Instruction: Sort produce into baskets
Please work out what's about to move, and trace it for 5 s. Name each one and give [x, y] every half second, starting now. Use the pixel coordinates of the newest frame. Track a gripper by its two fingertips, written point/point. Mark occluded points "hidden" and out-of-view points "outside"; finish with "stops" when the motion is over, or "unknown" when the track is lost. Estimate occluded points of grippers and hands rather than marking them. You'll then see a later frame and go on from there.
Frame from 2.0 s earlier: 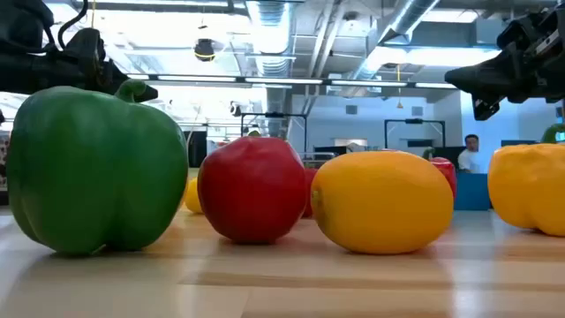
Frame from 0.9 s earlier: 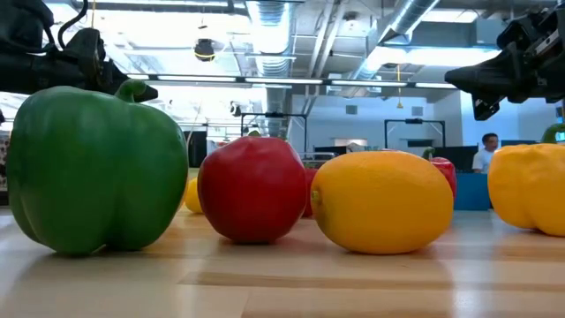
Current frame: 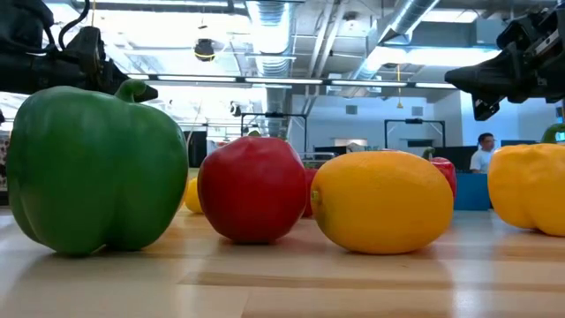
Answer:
small yellow lemon: [202, 195] [202, 195] [202, 195] [202, 195] [202, 195] [202, 195] [202, 195] [202, 195] [202, 195] [198, 182] [192, 145]
robot's left gripper: [157, 94]/[157, 94] [157, 92]/[158, 85] [156, 96]/[159, 73] [157, 66]/[155, 36] [204, 58]/[211, 34] [243, 99]/[239, 87] [221, 168]/[200, 162] [219, 187]/[195, 185] [215, 197]/[196, 196] [213, 178]/[199, 178] [191, 142]/[179, 144]
robot's right gripper: [445, 81]/[443, 84] [445, 81]/[443, 84] [445, 81]/[443, 84] [445, 67]/[443, 70] [446, 59]/[444, 62] stops

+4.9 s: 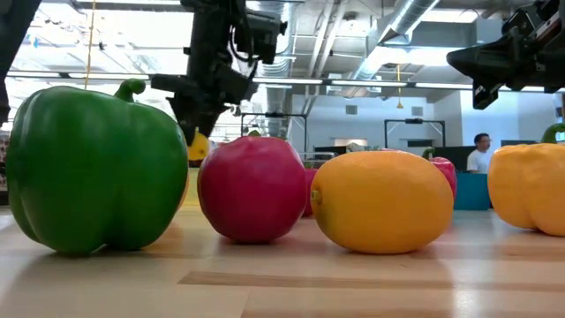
robot's left gripper: [200, 143]/[187, 145] [178, 144]/[169, 146] [182, 137]/[171, 143] [183, 140]/[174, 146] [199, 123]/[198, 125] [221, 65]/[224, 54] [223, 70]/[226, 56] [229, 88]/[231, 74] stops
robot's right gripper: [446, 58]/[444, 61] [446, 58]/[444, 61] [446, 58]/[444, 61] [448, 50]/[444, 56] [454, 34]/[439, 59] [458, 19]/[440, 49] [440, 13]/[428, 39] [415, 53]/[410, 70] [404, 93]/[405, 103] [402, 126]/[403, 131] [407, 142]/[405, 144]

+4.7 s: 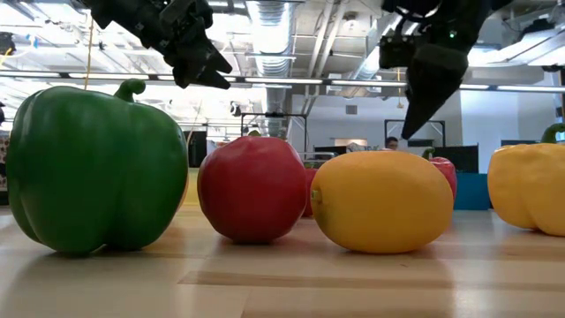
red bell pepper: [430, 186] [430, 186] [430, 186] [430, 186] [430, 186] [430, 186] [430, 186] [440, 186] [427, 153] [406, 131] [397, 151]
robot's right gripper: [404, 137]/[404, 140] [407, 142]/[405, 144] [407, 143]/[405, 144] [410, 143]/[403, 144] [418, 146]/[409, 146] [417, 147]/[410, 149] [418, 173]/[408, 168] [423, 190]/[414, 182] [419, 157]/[414, 155] [378, 115]/[386, 116] [381, 155]/[394, 150]

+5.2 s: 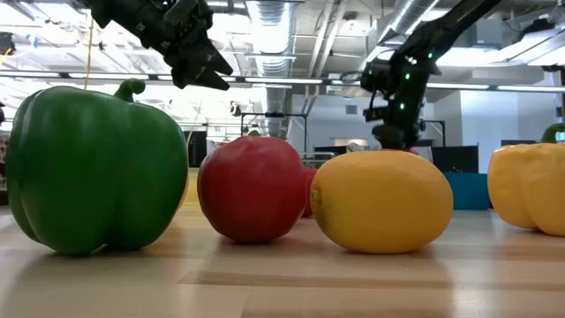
robot's left gripper: [229, 88]/[232, 74] [229, 88]/[232, 74] [229, 88]/[232, 75] [228, 88]/[232, 74] [238, 73]/[242, 58] [264, 57]/[269, 42] [311, 115]/[325, 109] [324, 169]/[341, 170] [316, 172]/[332, 175] [314, 195]/[330, 199] [322, 188]/[333, 192]
robot's right gripper: [385, 170]/[398, 164] [393, 189]/[406, 181] [394, 189]/[408, 181] [399, 180]/[412, 172] [389, 154]/[402, 148] [376, 105]/[391, 105] [368, 81]/[377, 85] [382, 54]/[387, 66] [390, 36]/[389, 54] [395, 29]/[390, 49] [395, 29]/[390, 49]

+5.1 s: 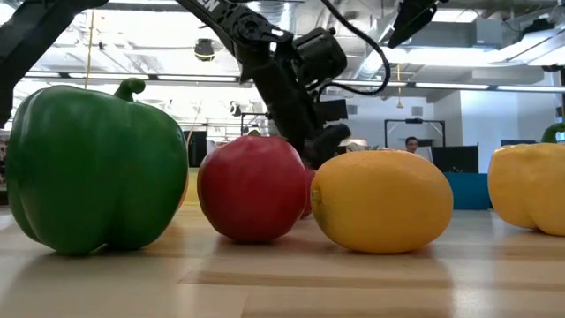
small yellow lemon: hidden hidden [226, 128] [191, 145] [184, 154] hidden hidden hidden hidden hidden hidden
robot's left gripper: [323, 185]/[333, 188] [284, 129]/[285, 131] [211, 130]/[211, 132] [177, 148]/[178, 151] [173, 152]/[174, 156] [174, 150]/[177, 157] [175, 150]/[179, 157] [180, 152]/[186, 157] stops
robot's right gripper: [395, 29]/[390, 49] [395, 29]/[390, 49] [394, 29]/[390, 49] [394, 29]/[390, 49] [394, 29]/[390, 49] [398, 30]/[392, 50] outside/[437, 39] outside/[460, 19] outside/[489, 98] outside/[513, 127] [531, 96]/[528, 108]

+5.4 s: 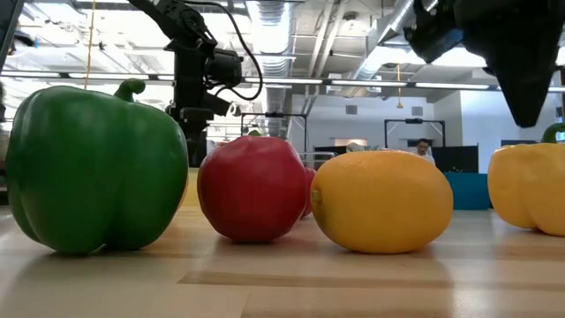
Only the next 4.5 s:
yellow bell pepper: [540, 188] [540, 188] [544, 187] [549, 186] [540, 185] [523, 186] [509, 187] [506, 188] [508, 189] [511, 191]
robot's left gripper: [184, 153]/[190, 157] [186, 153]/[192, 157] [189, 152]/[194, 157] [190, 152]/[196, 157] [197, 152]/[202, 156] [197, 151]/[202, 156] [202, 131]/[208, 134] [204, 125]/[211, 125] [207, 124]/[214, 124] [220, 111]/[223, 105]
robot's right gripper: [525, 129]/[532, 128] [534, 148]/[543, 137] [544, 170]/[552, 154] [544, 176]/[549, 161] [532, 176]/[540, 162] [496, 175]/[504, 158] [448, 171]/[457, 154] [457, 164]/[458, 149] [456, 136]/[450, 129] [456, 137]/[451, 129]

